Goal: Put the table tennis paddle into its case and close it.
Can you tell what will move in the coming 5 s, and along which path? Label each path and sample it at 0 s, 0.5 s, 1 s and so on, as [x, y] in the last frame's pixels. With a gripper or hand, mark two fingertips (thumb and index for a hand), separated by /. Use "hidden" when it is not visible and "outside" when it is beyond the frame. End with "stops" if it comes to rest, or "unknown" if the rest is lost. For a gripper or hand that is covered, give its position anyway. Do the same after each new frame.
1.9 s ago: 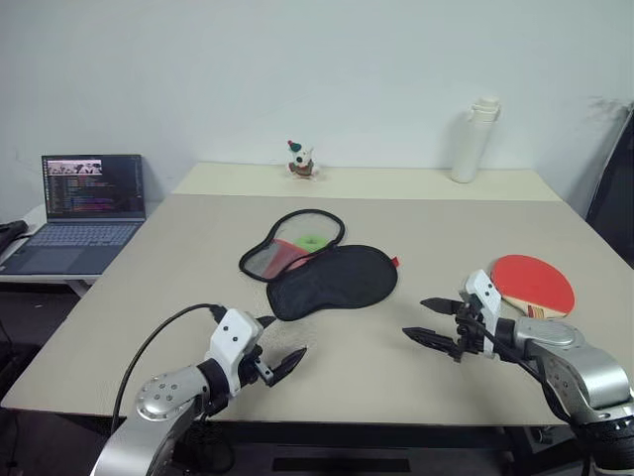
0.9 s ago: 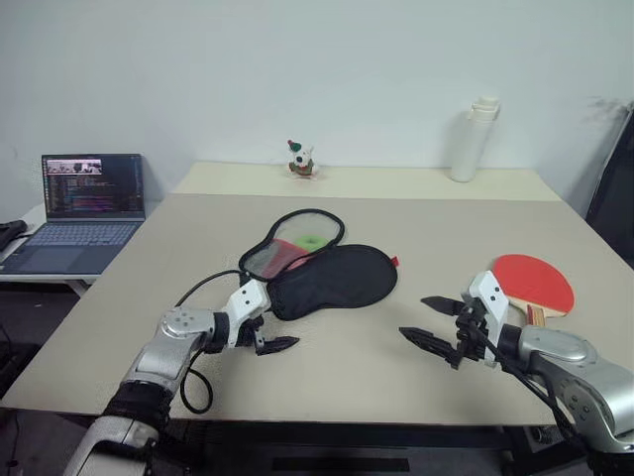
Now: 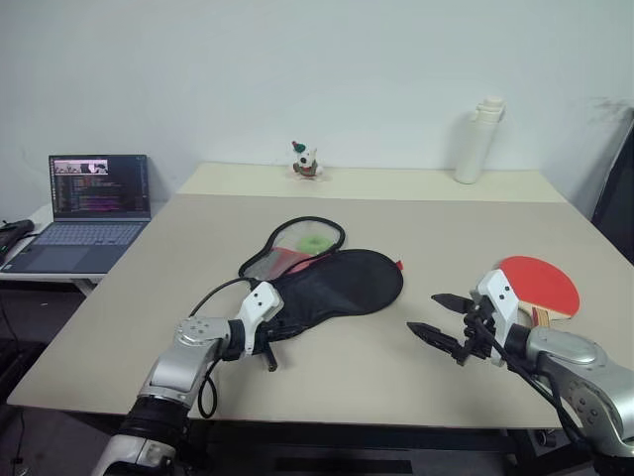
red and black paddle case: [319, 271] [328, 265] [324, 266] [318, 268] [318, 268] [312, 267] [312, 267] [335, 279] [369, 286] [377, 281] [380, 284]
red table tennis paddle: [538, 295] [544, 297] [539, 294] [531, 292] [531, 292] [523, 289] stops
green ring zipper pull: [315, 245] [320, 244] [316, 244] [308, 244] [308, 244] [302, 245] [302, 244] [306, 245] [324, 254] [329, 255] [331, 255]
left gripper: [301, 324]/[305, 328] [379, 316]/[382, 320] [341, 299]/[357, 314] [300, 284]/[324, 310] [265, 277]/[286, 301] [250, 274]/[271, 297] [252, 273]/[273, 297] [287, 287]/[306, 317] [306, 297]/[323, 330] [310, 300]/[327, 333] [315, 298]/[332, 331]
right gripper: [431, 297]/[406, 323] [452, 295]/[427, 320] [436, 299]/[411, 323] [407, 304]/[383, 324] [366, 312]/[340, 326] [330, 302]/[305, 313] [329, 299]/[321, 304] [370, 311]/[366, 314] [424, 309]/[421, 313] [442, 295]/[439, 298] [446, 290]/[442, 294]

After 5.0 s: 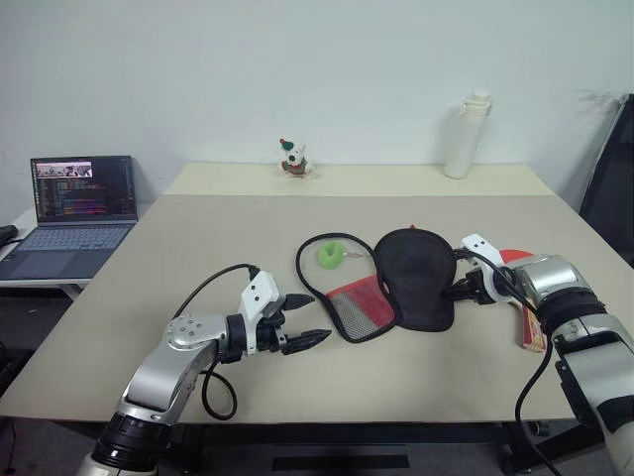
red table tennis paddle: [527, 288] [527, 288] [523, 286] [521, 285] [514, 277] [451, 226] [401, 253] [410, 255] [412, 257] stops
left gripper: [315, 298]/[332, 331] [327, 279]/[342, 312] [333, 273]/[347, 305] [330, 274]/[344, 306] [324, 278]/[338, 311] [315, 282]/[328, 314] [314, 286]/[328, 318] [313, 287]/[327, 318] [313, 287]/[327, 318] [312, 288]/[326, 320] [292, 289]/[300, 304]
right gripper: [446, 290]/[442, 294] [513, 271]/[484, 275] [527, 294]/[494, 299] [528, 301]/[503, 304] [522, 300]/[507, 303] [463, 258]/[449, 261] [415, 281]/[401, 284] [422, 282]/[408, 285] [423, 283]/[410, 286] [428, 283]/[401, 285] [430, 258]/[399, 270]

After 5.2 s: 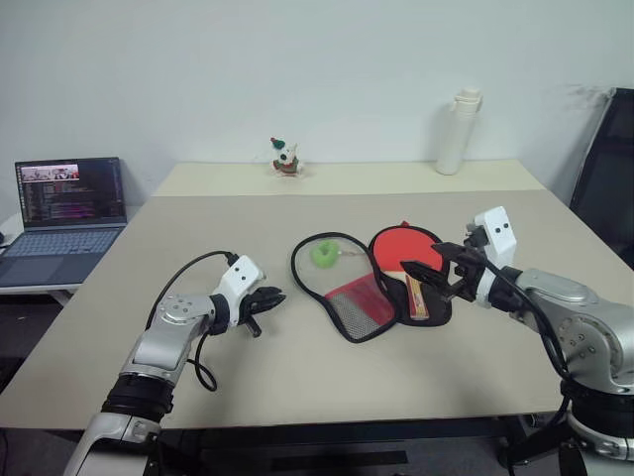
red and black paddle case: [375, 281] [386, 281] [402, 273] [418, 263] [419, 271] [422, 273] [410, 278] [399, 283] [380, 297] [377, 319] [373, 340]
red table tennis paddle: [409, 261] [419, 263] [420, 264] [416, 263] [415, 262] [420, 264] [408, 268] [396, 273] [377, 288] [374, 306] [371, 324]
green ring zipper pull: [325, 254] [336, 254] hidden hidden [333, 252] [338, 253] [331, 254] [325, 255] [321, 257] [322, 265] [324, 274]
left gripper: [281, 290]/[286, 297] [301, 281]/[304, 285] [360, 251]/[363, 254] [411, 220]/[414, 224] [355, 242]/[358, 245] [328, 251]/[330, 254] [318, 280]/[320, 283] [309, 308]/[310, 311] [305, 336]/[306, 339] [301, 341]/[302, 344] [297, 346]/[298, 349]
right gripper: [431, 246]/[399, 263] [431, 252]/[402, 271] [471, 259]/[440, 277] [516, 262]/[480, 278] [489, 261]/[457, 272] [466, 278]/[441, 285] [445, 284]/[428, 290] [425, 291]/[415, 296] [397, 308]/[394, 312] [392, 331]/[389, 335] [387, 353]/[384, 357]

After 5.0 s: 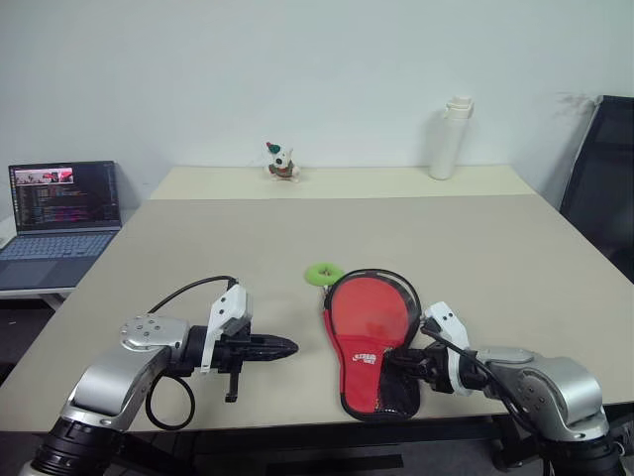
green ring zipper pull: [324, 274] [332, 274] [332, 274] [330, 273] [334, 271] [335, 268] [339, 265] [334, 274] [332, 283] stops
left gripper: [297, 346]/[298, 349] [294, 304]/[296, 307] [294, 256]/[319, 276] [307, 264]/[329, 281] [318, 272]/[330, 283] [322, 272]/[325, 276] [324, 259]/[327, 263] [330, 249]/[337, 254] [318, 250]/[341, 266] [309, 255]/[330, 275] [325, 270]/[342, 296]
right gripper: [387, 353]/[384, 357] [423, 342]/[398, 359] [417, 313]/[392, 331] [402, 307]/[378, 326] [389, 298]/[363, 319] [370, 297]/[343, 318] [373, 306]/[347, 324] stops

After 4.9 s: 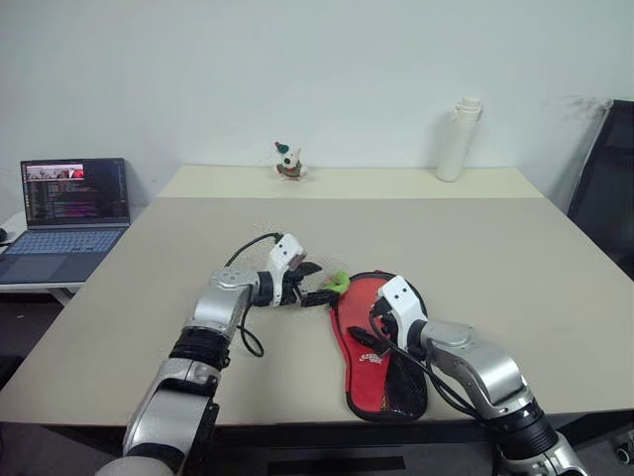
red table tennis paddle: [377, 327] [375, 327] [376, 328] [379, 329] [380, 330] [382, 334] [384, 337] [385, 338] [382, 337] [377, 334] [385, 332]
green ring zipper pull: [335, 286] [332, 286] [325, 281] [330, 259] [348, 247] hidden hidden hidden hidden hidden [424, 285]
left gripper: [323, 268]/[341, 296] [333, 277]/[347, 299] [330, 276]/[337, 286] [334, 255]/[338, 259] [366, 252]/[369, 256] [396, 273]/[399, 277] [413, 287]/[416, 291] [426, 292]/[429, 296] [420, 269]/[428, 275] [403, 227]/[418, 236] [362, 218]/[384, 232]
right gripper: [373, 309]/[347, 328] [371, 309]/[344, 328] [367, 296]/[341, 314] [370, 297]/[346, 315] [377, 317]/[351, 335] [379, 335]/[353, 352] [379, 338]/[354, 355] [379, 338]/[354, 355] [378, 336]/[352, 354] [377, 333]/[349, 352] [373, 331]/[347, 355]
human hand on the left: outside outside outside outside outside [7, 205]/[29, 219] [11, 227]/[33, 234] [3, 249]/[13, 256] outside outside outside

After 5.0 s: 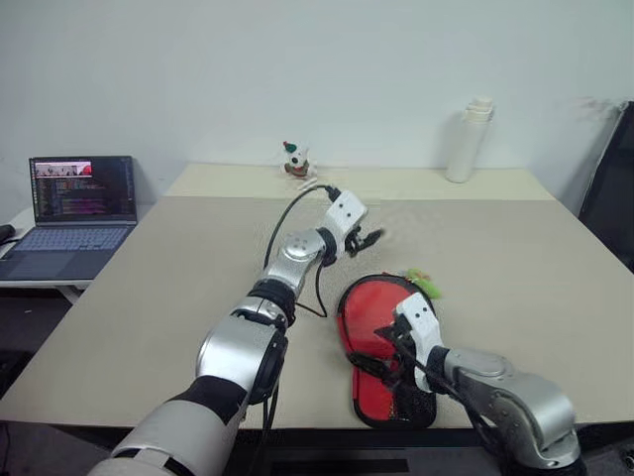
red table tennis paddle: [385, 332] [381, 328] [382, 328] [382, 328] [386, 329] [393, 330] [396, 331] [398, 332] [395, 331] [386, 329] [382, 328]
green ring zipper pull: [424, 285] [418, 282] [420, 281] [418, 278] [426, 282] [443, 297] [474, 374] [471, 449] [448, 466] [426, 456] [417, 450]
left gripper: [362, 218]/[384, 232] [374, 291]/[380, 317] [376, 302]/[382, 324] [376, 302]/[382, 325] [382, 303]/[388, 326] [390, 304]/[396, 328] [392, 307]/[398, 331] [394, 308]/[402, 332] [387, 300]/[395, 323] [367, 280]/[375, 304] [346, 269]/[355, 294]
right gripper: [373, 331]/[347, 355] [439, 281]/[409, 300] [449, 284]/[427, 302] [433, 279]/[415, 294] [430, 288]/[426, 292] [451, 302]/[447, 306] [484, 383]/[480, 387] [483, 457]/[479, 461] [465, 432]/[460, 440] [453, 334]/[445, 351] [446, 281]/[437, 299]

